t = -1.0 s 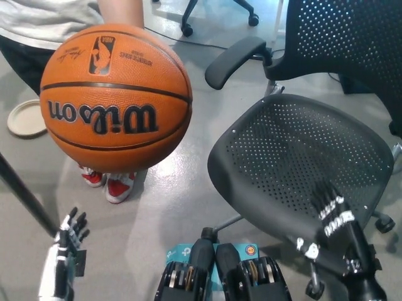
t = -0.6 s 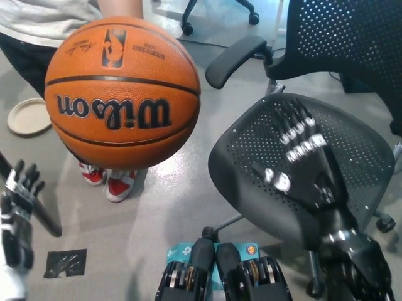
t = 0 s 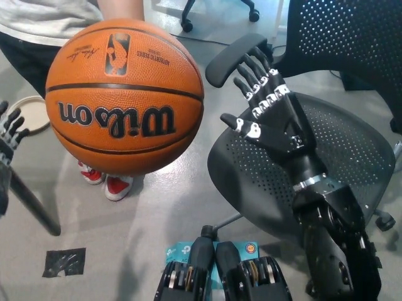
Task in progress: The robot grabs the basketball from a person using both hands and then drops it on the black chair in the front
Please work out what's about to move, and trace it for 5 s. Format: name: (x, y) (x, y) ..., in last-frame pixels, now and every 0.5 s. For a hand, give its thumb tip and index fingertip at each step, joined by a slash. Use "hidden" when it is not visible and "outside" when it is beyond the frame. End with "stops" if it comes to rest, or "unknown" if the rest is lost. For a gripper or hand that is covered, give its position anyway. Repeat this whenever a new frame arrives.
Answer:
orange basketball: (124, 97) (121, 102) (120, 100) (124, 86) (129, 78) (140, 63) (177, 29) (243, 8) (303, 29) (328, 66) (327, 99)
left robot hand: (0, 130)/(5, 102) (1, 108)/(30, 85) (6, 105)/(36, 82) (23, 102)/(45, 80) (53, 86)/(61, 67) (66, 60)/(75, 41) (96, 25)/(104, 14) (162, 2)/(169, 1) (234, 7)/(244, 2) (284, 21)/(286, 21) (254, 12)/(248, 14)
right robot hand: (222, 117)/(236, 80) (206, 110)/(216, 78) (193, 115)/(201, 90) (197, 85)/(200, 62) (191, 74)/(199, 47) (198, 61)/(212, 33) (238, 27)/(255, 11) (304, 3)/(321, 0) (358, 10)/(374, 0) (375, 40)/(393, 29) outside
human hand: outside outside outside outside outside outside (200, 89)/(173, 126) (181, 89)/(141, 130) (150, 87)/(103, 123) (125, 83)/(82, 115) (66, 51)/(57, 79)

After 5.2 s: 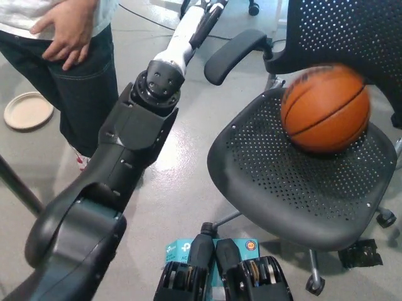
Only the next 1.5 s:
orange basketball: (325, 108) (328, 123) (334, 122) (328, 113)
left robot hand: (225, 0)/(218, 0) (228, 29)/(224, 25) (153, 121)/(152, 109) (88, 199)/(97, 180)
right robot hand: outside outside (327, 204)/(368, 171) (305, 234)/(339, 200)
human hand: (31, 31)/(43, 57) (33, 33)/(45, 62) (37, 34)/(53, 64) (42, 39)/(56, 66)

